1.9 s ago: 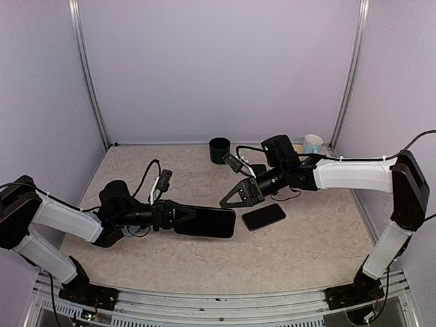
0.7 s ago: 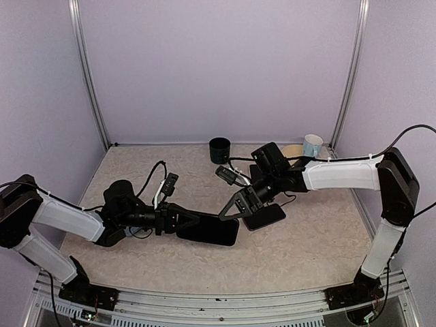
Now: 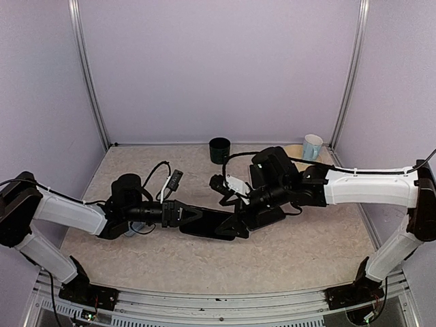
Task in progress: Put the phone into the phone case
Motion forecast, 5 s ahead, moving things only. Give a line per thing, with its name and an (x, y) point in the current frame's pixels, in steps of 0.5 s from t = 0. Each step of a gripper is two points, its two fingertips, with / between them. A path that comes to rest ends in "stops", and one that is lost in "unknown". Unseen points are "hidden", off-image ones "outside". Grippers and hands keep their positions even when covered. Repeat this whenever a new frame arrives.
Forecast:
black phone in dark case: (208, 223) (210, 223) (211, 223) (212, 223) (211, 223) (212, 221) (206, 206) (212, 191) (216, 183) (219, 182) (221, 181)
robot's left gripper: (201, 214)/(201, 214) (203, 212)/(203, 212) (203, 211)/(204, 211) (204, 211)/(204, 211) (202, 209)/(204, 209) (181, 193)/(185, 191) (168, 188)/(175, 184) (161, 188)/(169, 184) (158, 189)/(166, 185) stops
robot's right gripper: (217, 230)/(222, 203) (213, 242)/(217, 209) (209, 236)/(216, 204) (209, 233)/(214, 208) (208, 232)/(214, 208) (209, 229)/(216, 206) (201, 213)/(214, 193) (200, 196)/(218, 184) (207, 184)/(227, 177) (209, 176)/(228, 174) (216, 178)/(234, 178)

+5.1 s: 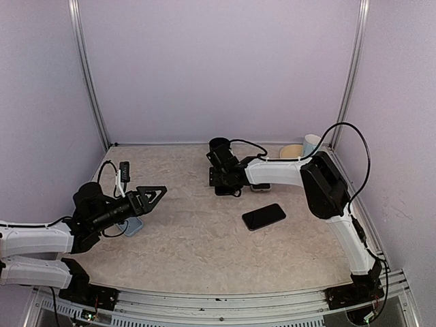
robot's left gripper: (155, 192)/(165, 189) (153, 193)/(164, 189) (153, 193)/(164, 190) (152, 193)/(163, 190) (152, 192)/(163, 189) (151, 192)/(162, 189) (150, 192)/(161, 189) (149, 193)/(161, 190) (146, 195)/(159, 191) (147, 198)/(161, 192) (175, 204)/(190, 201)
robot's right gripper: (215, 177)/(233, 177) (212, 176)/(230, 177) (212, 175)/(230, 177) (212, 174)/(229, 177) (211, 175)/(229, 178) (211, 175)/(229, 178) (210, 174)/(230, 178) (209, 174)/(231, 178) (209, 171)/(233, 168) (223, 182)/(246, 172) (256, 194)/(277, 189)

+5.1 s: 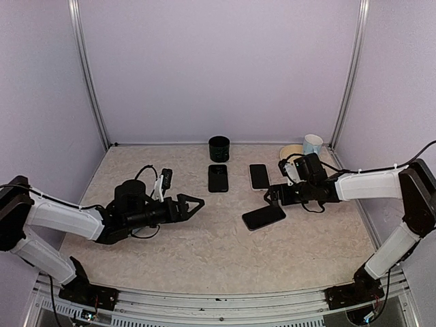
bare black phone: (264, 217) (264, 217) (264, 217) (260, 217) (249, 219) (230, 220) stops
robot's left gripper: (188, 206)/(203, 202) (215, 215)/(229, 210) (219, 216)/(232, 211) (217, 212)/(231, 208) (209, 208)/(223, 203) (199, 204)/(213, 199) (193, 200)/(207, 194) (188, 202)/(202, 197) (184, 201)/(199, 196) stops
robot's right gripper: (265, 197)/(286, 194) (270, 202)/(290, 201) (270, 208)/(289, 208) (268, 214)/(285, 214) (255, 224)/(271, 222) (237, 237)/(251, 229) (245, 231)/(259, 214) (233, 227)/(241, 204) (231, 234)/(235, 211) (229, 230)/(233, 212) (229, 227)/(233, 212)

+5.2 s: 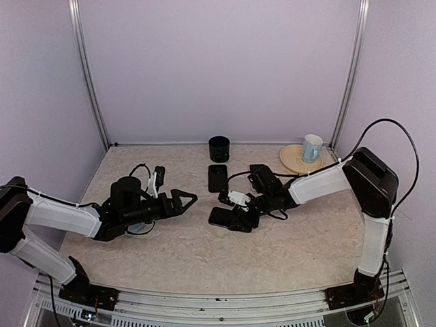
bare black phone: (230, 219) (226, 219) (222, 220) (219, 220) (218, 218) (218, 216) (217, 214) (213, 206) (206, 195) (203, 194) (200, 190)
robot's left gripper: (181, 202)/(196, 197) (186, 209)/(201, 205) (195, 211)/(207, 208) (203, 212)/(210, 210) (204, 212)/(208, 210) (206, 211)/(206, 211) (205, 212)/(205, 212) (196, 204)/(197, 204) (188, 192)/(189, 193) (187, 194)/(187, 195) (183, 190)/(184, 190)
robot's right gripper: (230, 228)/(234, 212) (231, 231)/(235, 215) (225, 231)/(229, 212) (220, 231)/(223, 210) (218, 227)/(222, 206) (219, 226)/(223, 204) (221, 221)/(231, 190) (224, 202)/(238, 175) (232, 194)/(236, 181) (227, 197)/(226, 193) (233, 183)/(234, 179)

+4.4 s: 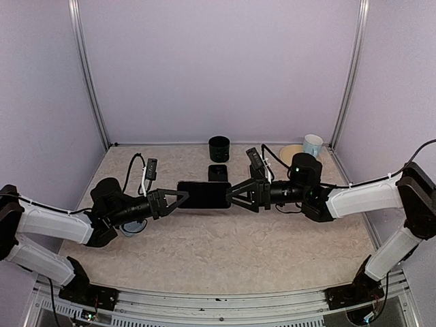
bare black phone: (204, 195) (200, 191) (203, 193) (208, 198) (207, 196) (207, 197) (207, 197) (207, 199) (211, 200) (217, 196) (220, 195)
robot's left gripper: (187, 194)/(188, 194) (184, 191)/(184, 191) (183, 191)/(184, 191) (190, 197)/(190, 197) (189, 196)/(190, 196) (189, 195)/(190, 195) (190, 196)/(190, 196) (188, 194)/(189, 195) (169, 191)/(180, 187) (146, 211)/(165, 203) (132, 218)/(149, 213)
robot's right gripper: (227, 197)/(228, 192) (230, 189)/(230, 185) (233, 186)/(235, 184) (221, 194)/(221, 192) (217, 199)/(216, 198) (214, 200)/(213, 199) (212, 201)/(212, 201) (212, 203)/(212, 203) (216, 203)/(216, 203) (223, 196)/(224, 196) (226, 200)/(226, 200)

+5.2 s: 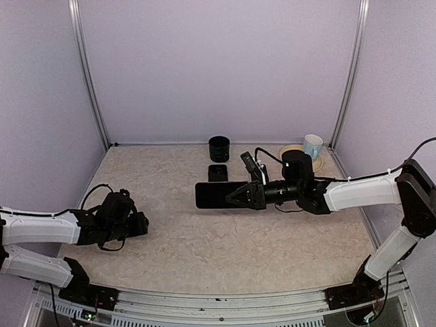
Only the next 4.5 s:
bare black phone: (222, 195) (223, 196) (224, 197) (224, 197) (224, 197) (224, 197) (230, 192) (254, 179) (267, 179) (269, 179)
light blue phone case: hidden hidden hidden hidden hidden (128, 220) (136, 216) (174, 214) (207, 216) (213, 218)
robot's left gripper: (130, 225)/(147, 221) (132, 227)/(148, 225) (138, 226)/(148, 224) (141, 222)/(147, 221) (142, 222)/(144, 221) (143, 220)/(143, 220) (154, 206)/(154, 206) (195, 206)/(195, 206) (231, 209)/(231, 209) (233, 211)/(238, 209)
robot's right gripper: (227, 198)/(228, 198) (229, 200)/(229, 199) (229, 200)/(229, 200) (229, 200)/(230, 200) (229, 200)/(230, 200) (229, 200)/(230, 200) (234, 196)/(234, 195) (257, 180)/(258, 180) (270, 182)/(270, 182) (271, 181)/(272, 181)

